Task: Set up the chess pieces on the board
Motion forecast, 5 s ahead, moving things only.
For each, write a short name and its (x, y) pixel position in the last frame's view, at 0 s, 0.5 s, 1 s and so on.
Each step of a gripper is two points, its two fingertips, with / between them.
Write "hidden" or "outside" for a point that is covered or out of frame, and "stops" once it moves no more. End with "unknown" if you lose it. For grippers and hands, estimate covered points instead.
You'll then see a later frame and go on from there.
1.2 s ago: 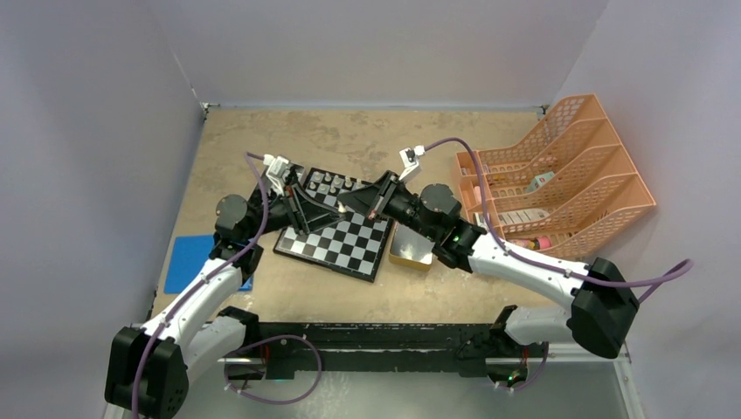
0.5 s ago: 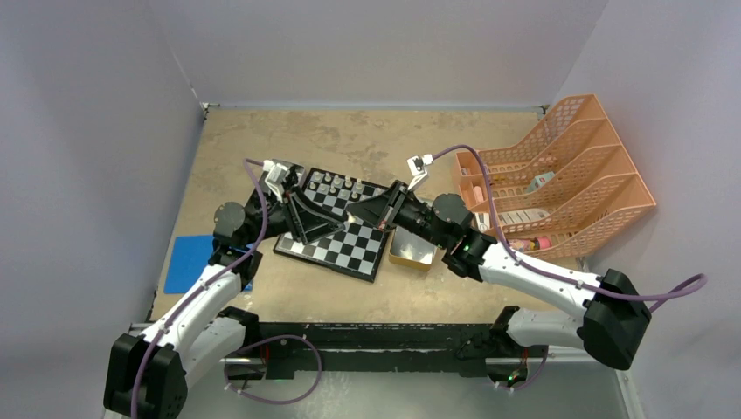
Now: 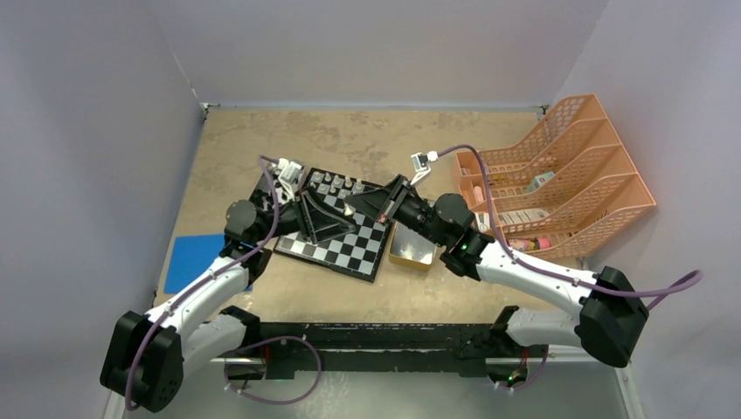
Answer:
white chess piece: (348, 211) (348, 208) (346, 210) (346, 225) (350, 243) hidden hidden hidden hidden hidden hidden
robot's left gripper: (355, 220)/(355, 225) (358, 212)/(358, 216) (356, 216)/(357, 219) (352, 234)/(353, 239) (352, 245)/(353, 250) (352, 246)/(353, 252) (348, 238)/(353, 254) (309, 224)/(328, 242) (294, 223)/(317, 241) stops
robot's right gripper: (346, 198)/(346, 198) (347, 197)/(347, 197) (349, 206)/(352, 205) (355, 213)/(362, 206) (343, 232)/(345, 230) (346, 241)/(348, 238) (348, 229)/(349, 228) (353, 185)/(354, 185) (367, 175)/(368, 175) (372, 178)/(373, 178) (371, 186)/(372, 186)

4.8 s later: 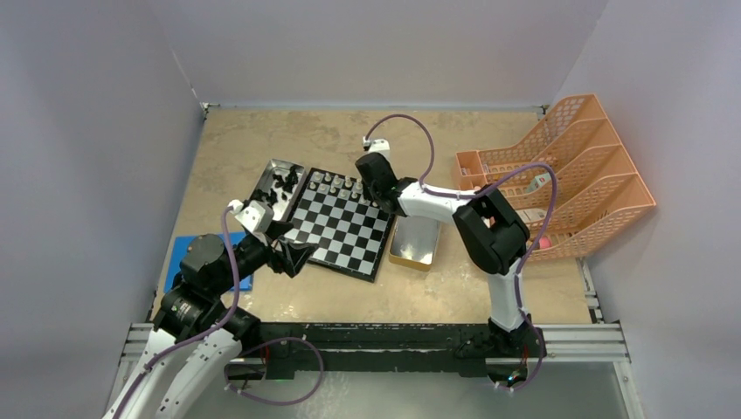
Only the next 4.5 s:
robot's left gripper: (294, 224)/(317, 243) (295, 224)/(317, 243) (295, 224)/(318, 243) (295, 225)/(317, 244) (294, 224)/(316, 244) (292, 223)/(315, 243) (292, 223)/(316, 242) (296, 222)/(320, 235) (294, 217)/(320, 226) (291, 222)/(315, 232)
robot's right gripper: (371, 186)/(372, 185) (370, 186)/(371, 186) (366, 186)/(370, 185) (366, 189)/(373, 188) (364, 181)/(372, 180) (367, 184)/(372, 183) (366, 186)/(376, 184) (370, 164)/(390, 162) (390, 176)/(423, 174) (411, 199)/(438, 194)

